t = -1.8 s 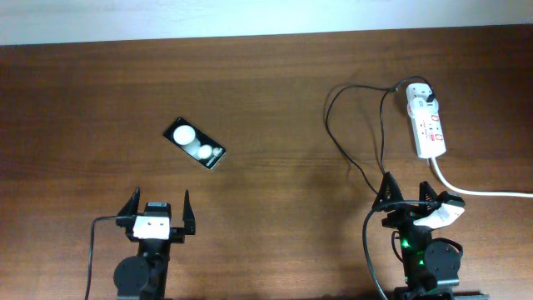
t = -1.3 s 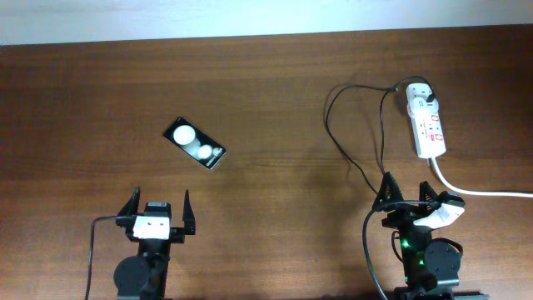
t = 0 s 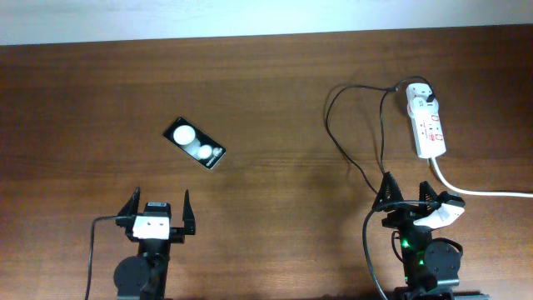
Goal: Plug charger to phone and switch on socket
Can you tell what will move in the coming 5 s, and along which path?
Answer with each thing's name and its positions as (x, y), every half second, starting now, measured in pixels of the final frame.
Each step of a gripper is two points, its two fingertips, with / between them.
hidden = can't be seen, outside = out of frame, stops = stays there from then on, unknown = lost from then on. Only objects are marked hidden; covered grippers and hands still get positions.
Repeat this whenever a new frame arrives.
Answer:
robot's left gripper: (140, 189)/(186, 191) (140, 195)/(186, 197) (141, 197)/(186, 200) (143, 201)/(187, 204) (139, 181)/(186, 186) (179, 174)/(218, 186) (157, 153)/(201, 152) (149, 139)/(192, 129) (149, 145)/(192, 132) (168, 147)/(202, 125) (182, 143)/(210, 115)

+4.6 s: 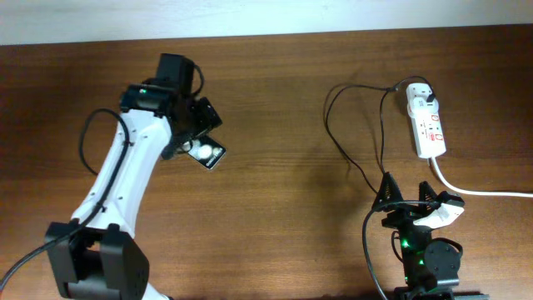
robot's left gripper: (175, 146)/(209, 123) (182, 150)/(209, 123) (174, 139)/(199, 111) (172, 131)/(198, 104) (183, 148)/(206, 123) (184, 152)/(210, 129) (184, 152)/(210, 130) (184, 144)/(213, 127) (184, 145)/(211, 124) (184, 145)/(210, 125) (189, 146)/(209, 130)

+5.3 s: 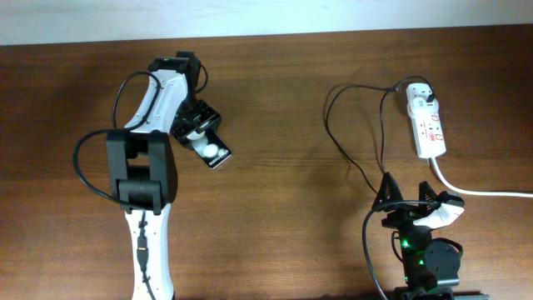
black Galaxy phone: (203, 142) (204, 119) (205, 96) (207, 134) (222, 179) (249, 173) (262, 167) (266, 164) (269, 164) (267, 164) (264, 164)
robot's left gripper: (192, 147)/(212, 131) (190, 120)/(214, 105) (196, 102)/(222, 86) (187, 148)/(220, 135) (210, 189)/(235, 173) (238, 182)/(258, 163) (252, 173)/(266, 151) (256, 173)/(268, 149) (262, 172)/(271, 148) stops
robot's right gripper: (388, 174)/(422, 183) (388, 174)/(422, 183) (388, 174)/(422, 183) (388, 174)/(422, 183) (388, 174)/(422, 183) (388, 174)/(422, 183) (388, 174)/(422, 183) (388, 174)/(422, 183) (388, 174)/(422, 183) (426, 172)/(459, 195) (344, 198)/(356, 193)

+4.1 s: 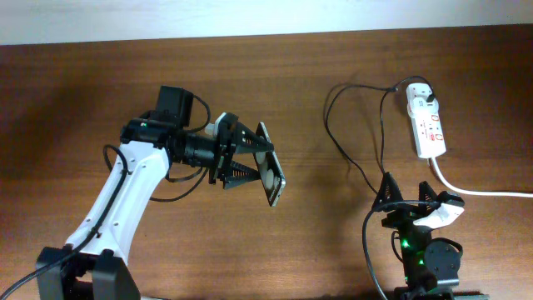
black Galaxy phone: (270, 164) (267, 164) (264, 164) (261, 163) (260, 163) (260, 162) (263, 160) (264, 161) (263, 169) (265, 177) (266, 177)
robot's left gripper: (262, 172)/(271, 148) (262, 172)/(271, 148) (258, 172)/(269, 149) (252, 171)/(265, 148) (250, 170)/(264, 147) (250, 170)/(263, 147) (243, 170)/(259, 136) (156, 227)/(192, 198) (192, 242)/(212, 204) (213, 223)/(225, 183) (231, 205)/(240, 166)
robot's right gripper: (388, 174)/(422, 183) (398, 173)/(432, 185) (342, 200)/(355, 197) (300, 182)/(326, 179) (245, 177)/(273, 167) (255, 164)/(263, 163) (259, 165)/(260, 165) (274, 159)/(275, 159) (272, 177)/(273, 177) stops

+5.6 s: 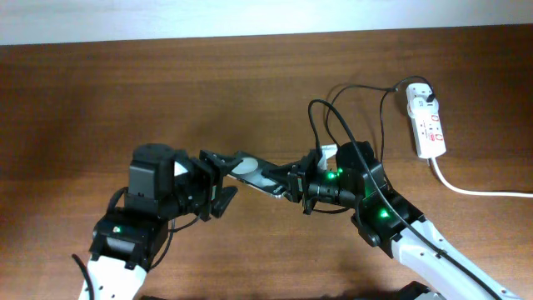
black Galaxy phone: (259, 174) (259, 174) (249, 168) (240, 177) (243, 181) (235, 187) stops
black charger cable: (366, 133) (366, 133) (366, 133) (366, 133) (366, 133) (366, 133) (367, 135) (372, 144) (388, 163) (385, 158) (388, 167)
robot's left gripper: (236, 187)/(240, 159) (256, 168)/(257, 161) (243, 159)/(243, 158) (237, 164)/(238, 164) (248, 171)/(248, 170) (233, 178)/(234, 177) stops
robot's right gripper: (264, 174)/(264, 175) (263, 175)/(263, 176) (265, 172)/(267, 192) (303, 209)/(331, 232) (319, 198)/(354, 218) (325, 184)/(363, 198) (342, 96)/(372, 116) (331, 97)/(335, 100) (300, 169)/(330, 167) (345, 128)/(365, 135) (304, 150)/(318, 147)

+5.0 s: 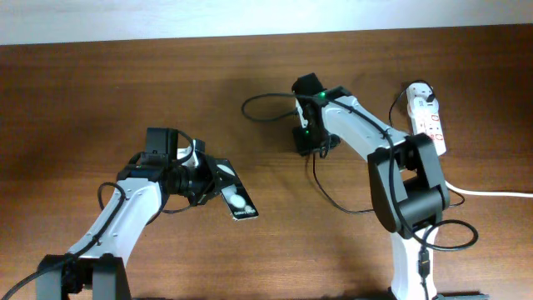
black Galaxy phone: (232, 189) (232, 189) (237, 157) (251, 132) (259, 131) (259, 132) (259, 132) (259, 132) (259, 130) (252, 129) (244, 129)
black charger cable: (388, 167) (389, 168) (390, 176) (378, 184) (369, 185) (367, 185) (365, 185) (364, 185) (363, 184) (360, 183) (355, 181)
robot's left gripper: (233, 180)/(234, 180) (233, 180)/(234, 180) (242, 152)/(243, 152) (265, 119)/(265, 118) (267, 122)/(267, 121) (266, 121)/(266, 121) (266, 122)/(267, 122) (266, 122)/(266, 121) (265, 120)/(265, 120) (269, 123)/(269, 123) (254, 120)/(254, 120)
robot's right gripper: (304, 150)/(318, 147) (311, 143)/(318, 142) (322, 144)/(322, 144) (297, 212)/(297, 212) (288, 197)/(288, 197) (283, 197)/(283, 197) (285, 198)/(285, 198) (284, 197)/(284, 197) (281, 193)/(281, 193) (276, 190)/(291, 186) (262, 183)/(263, 183)

